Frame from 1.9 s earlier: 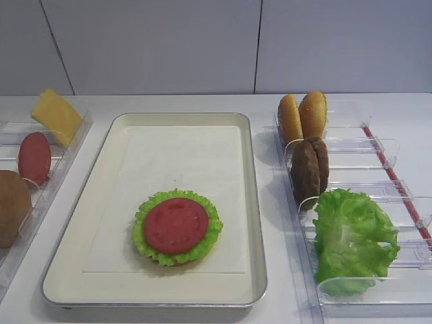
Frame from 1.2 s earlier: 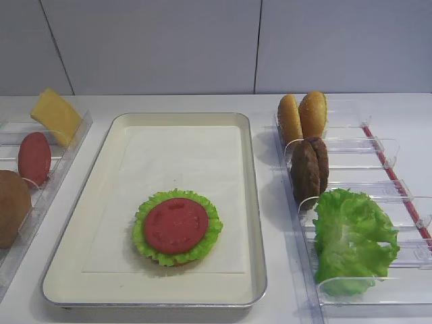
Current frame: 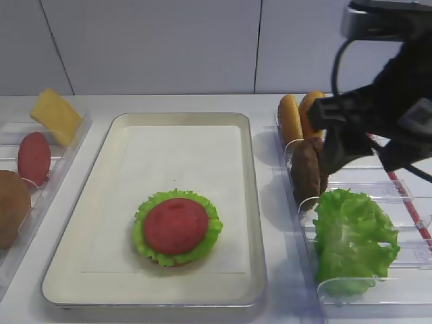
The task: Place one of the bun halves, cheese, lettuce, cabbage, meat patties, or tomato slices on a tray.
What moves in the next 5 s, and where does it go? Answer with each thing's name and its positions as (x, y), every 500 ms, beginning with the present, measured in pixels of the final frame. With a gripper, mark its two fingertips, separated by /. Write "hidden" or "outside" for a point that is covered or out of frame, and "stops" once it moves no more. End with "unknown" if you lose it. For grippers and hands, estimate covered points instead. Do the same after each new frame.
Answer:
brown meat patty: (305, 175) (305, 175) (305, 175) (305, 175) (304, 175) (302, 175) (301, 175) (301, 173) (302, 160) (296, 140) (229, 146)
robot's right gripper: (328, 168)/(376, 165) (290, 175)/(333, 174) (279, 167)/(320, 167) (276, 173)/(317, 173) (273, 177)/(313, 178) (269, 174)/(305, 176) (287, 172)/(307, 172) (296, 171)/(306, 171) (301, 155)/(311, 154) (298, 132)/(309, 132) (237, 131)/(247, 134)

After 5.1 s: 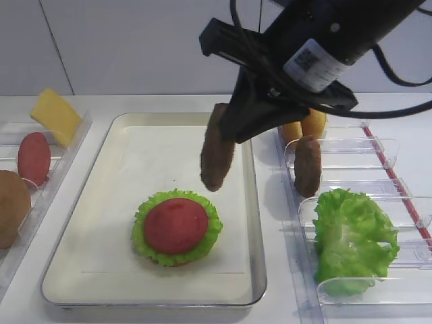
brown meat patty: (217, 147) (160, 181) (158, 202) (163, 209) (169, 213) (172, 215) (176, 219) stops
robot's right gripper: (222, 132)/(232, 135) (168, 162)/(177, 166) (165, 186)/(173, 190) (166, 190)/(174, 193) (188, 200)/(196, 202) (191, 199)/(200, 201) (192, 203)/(217, 206) (218, 131)/(245, 132) (300, 75)/(333, 70) outside outside

